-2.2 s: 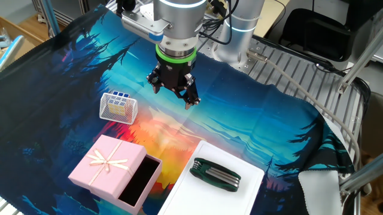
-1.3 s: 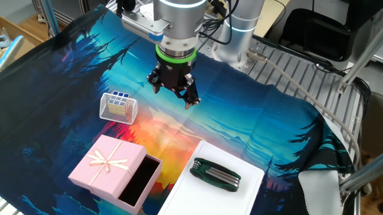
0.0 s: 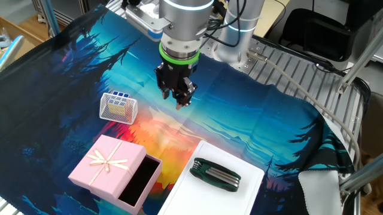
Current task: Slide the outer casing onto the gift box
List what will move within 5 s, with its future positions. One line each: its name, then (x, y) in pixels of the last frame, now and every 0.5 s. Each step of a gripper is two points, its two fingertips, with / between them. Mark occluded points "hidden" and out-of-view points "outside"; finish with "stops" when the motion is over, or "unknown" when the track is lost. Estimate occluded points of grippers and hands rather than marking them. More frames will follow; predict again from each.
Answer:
gripper: (180, 108)/(164, 96) (174, 104)/(171, 101) (171, 103)/(171, 103) (164, 105)/(164, 105) (155, 110)/(155, 110) (144, 114)/(144, 114) (128, 119)/(128, 119) (119, 121)/(119, 121) stops

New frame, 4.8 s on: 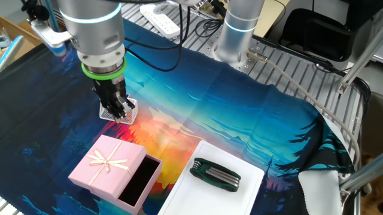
gripper: (118, 120)/(118, 120) (118, 121)/(118, 121) (117, 121)/(117, 121) (118, 121)/(118, 121) (110, 123)/(110, 123) (102, 124)/(102, 124) (91, 127)/(91, 127) (86, 131)/(86, 131) (81, 133)/(81, 133) (77, 138)/(77, 138) (78, 141)/(78, 141)

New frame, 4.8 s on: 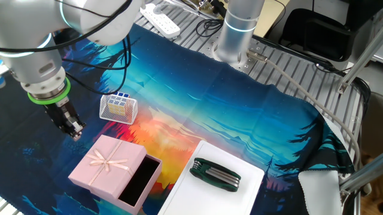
gripper: (77, 139)/(77, 139) (78, 141)/(78, 141) (78, 141)/(78, 141) (79, 142)/(79, 142) (79, 142)/(79, 142) (80, 141)/(80, 141) (78, 142)/(78, 142) (80, 141)/(80, 141) (83, 147)/(83, 147) (85, 149)/(85, 149) (85, 151)/(85, 151)

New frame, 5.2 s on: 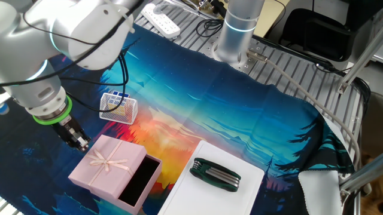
pink gift box lid with bow: (108, 165) (108, 165) (108, 165) (110, 166) (114, 168) (118, 169) (122, 171) (125, 173) stops
gripper: (86, 151)/(86, 151) (87, 152)/(87, 152) (91, 152)/(91, 152) (93, 152)/(93, 152) (96, 151)/(96, 151) (102, 150)/(102, 150) (105, 149)/(105, 149) (108, 149)/(108, 149) (110, 148)/(110, 148) (110, 146)/(110, 146) (109, 138)/(109, 138)

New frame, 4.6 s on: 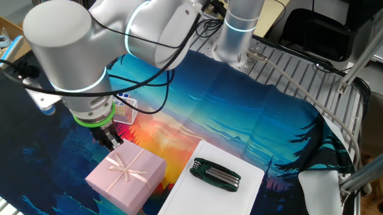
gripper: (110, 146)/(110, 146) (109, 138)/(109, 138) (112, 141)/(112, 141) (112, 141)/(112, 141) (112, 141)/(112, 141) (112, 140)/(112, 140) (120, 146)/(120, 146) (129, 152)/(129, 152) (136, 156)/(136, 156) (142, 160)/(142, 160) (149, 162)/(149, 162)

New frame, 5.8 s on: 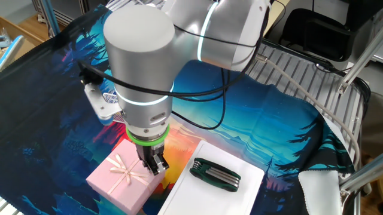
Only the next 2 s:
gripper: (151, 170)/(151, 170) (151, 173)/(151, 173) (149, 165)/(149, 165) (144, 164)/(144, 164) (142, 153)/(142, 153)

